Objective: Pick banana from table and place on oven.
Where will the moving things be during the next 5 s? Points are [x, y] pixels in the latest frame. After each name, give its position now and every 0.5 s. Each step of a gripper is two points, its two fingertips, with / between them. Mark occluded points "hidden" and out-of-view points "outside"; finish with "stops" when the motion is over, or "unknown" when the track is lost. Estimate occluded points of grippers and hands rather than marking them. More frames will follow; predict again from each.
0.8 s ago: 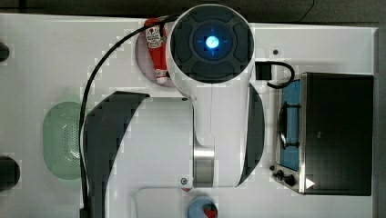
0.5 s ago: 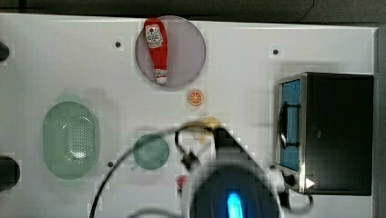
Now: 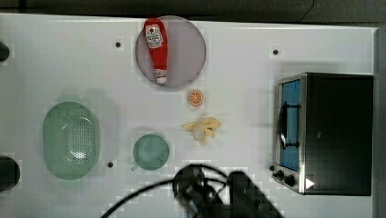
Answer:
peeled yellow toy banana: [203, 129] [203, 129] [203, 129] [203, 129] [203, 129] hidden hidden [247, 116] [295, 127] [347, 125] hidden
gripper: [231, 215]/[198, 176] [223, 147]/[200, 120] [214, 139]/[196, 118] [214, 142]/[198, 123] [206, 142]/[194, 129] [203, 132]/[196, 124] [209, 123]/[201, 114] [236, 131]/[226, 117] [294, 144]/[285, 131] [355, 145]/[345, 133] [352, 136]/[342, 126]

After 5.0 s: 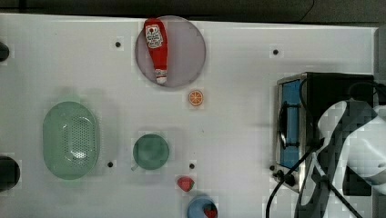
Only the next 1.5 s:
gripper: [352, 137]/[340, 126] [355, 143]/[331, 122] [359, 154]/[327, 131] [321, 158]/[280, 126]

